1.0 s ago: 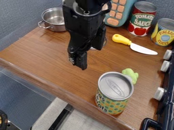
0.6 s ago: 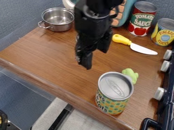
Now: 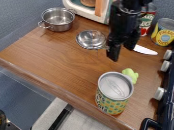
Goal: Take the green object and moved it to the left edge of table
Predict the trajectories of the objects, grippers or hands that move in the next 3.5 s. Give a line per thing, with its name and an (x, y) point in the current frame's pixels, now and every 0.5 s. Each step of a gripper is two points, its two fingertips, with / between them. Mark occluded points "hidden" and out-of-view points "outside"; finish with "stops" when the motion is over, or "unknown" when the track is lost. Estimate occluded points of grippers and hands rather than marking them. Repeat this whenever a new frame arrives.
green toy broccoli: (130, 76) (132, 76) (134, 76) (135, 76) (122, 65) (83, 42) (40, 39) (24, 40)
black robot gripper: (114, 60)/(130, 50) (119, 68)/(135, 61) (124, 75)/(141, 71) (127, 78)/(142, 76) (113, 69)/(129, 65) (75, 49)/(90, 42) (32, 47)/(44, 39) (18, 46)/(28, 39)

